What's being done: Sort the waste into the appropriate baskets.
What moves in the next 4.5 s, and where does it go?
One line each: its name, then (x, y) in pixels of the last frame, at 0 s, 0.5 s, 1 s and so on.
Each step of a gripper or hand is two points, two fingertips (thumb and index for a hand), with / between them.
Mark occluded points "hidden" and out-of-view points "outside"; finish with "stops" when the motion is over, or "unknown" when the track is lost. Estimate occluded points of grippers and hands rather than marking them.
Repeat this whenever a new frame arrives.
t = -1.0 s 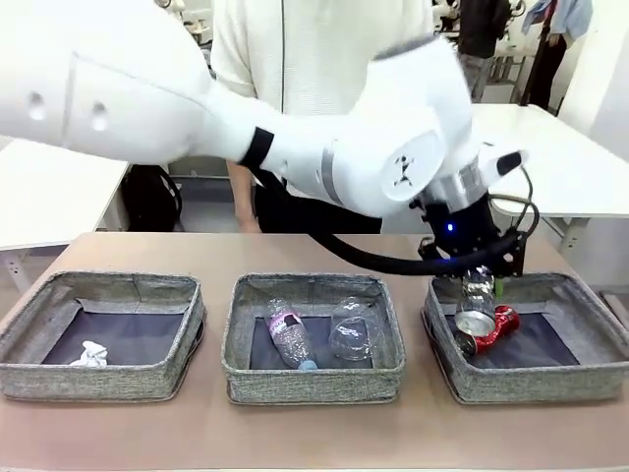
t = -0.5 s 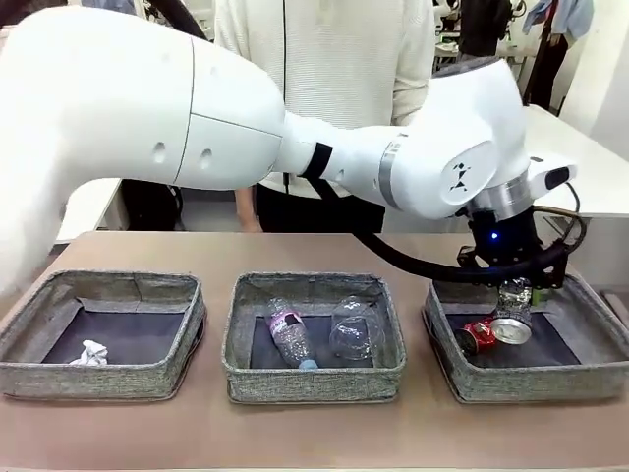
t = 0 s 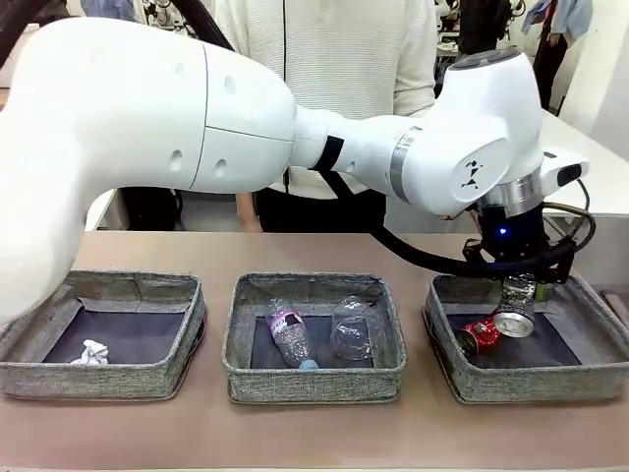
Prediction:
black Pepsi can: (516, 304) (505, 346) (513, 358) stops
hand on the left: (262, 239)/(255, 253) (261, 239)/(253, 252) (259, 238)/(251, 252) (244, 239)/(236, 253) (238, 238)/(231, 252) (241, 239)/(233, 252) (248, 239)/(240, 252) (256, 238)/(247, 252) (264, 238)/(255, 252) (265, 238)/(257, 252)
hand on the right: outside (433, 216)/(442, 220) (417, 213)/(426, 219) (367, 216)/(370, 225) (360, 235)/(365, 247) (359, 240)/(366, 253) (362, 240)/(368, 254) (367, 241)/(373, 255) (372, 242)/(377, 256) (373, 243)/(379, 256)
robot's left gripper: (555, 295)/(500, 288) (555, 295)/(498, 288) (558, 271)/(493, 265) (497, 202)/(430, 202) (318, 132)/(263, 160) (169, 69)/(158, 143) (24, 133)/(39, 216) (30, 171)/(44, 244) (24, 168)/(39, 242) (24, 169)/(40, 242)
robot's right gripper: outside outside outside outside (545, 224)/(555, 145) (472, 210)/(475, 135) (511, 193)/(519, 118) (562, 201)/(569, 126) stops

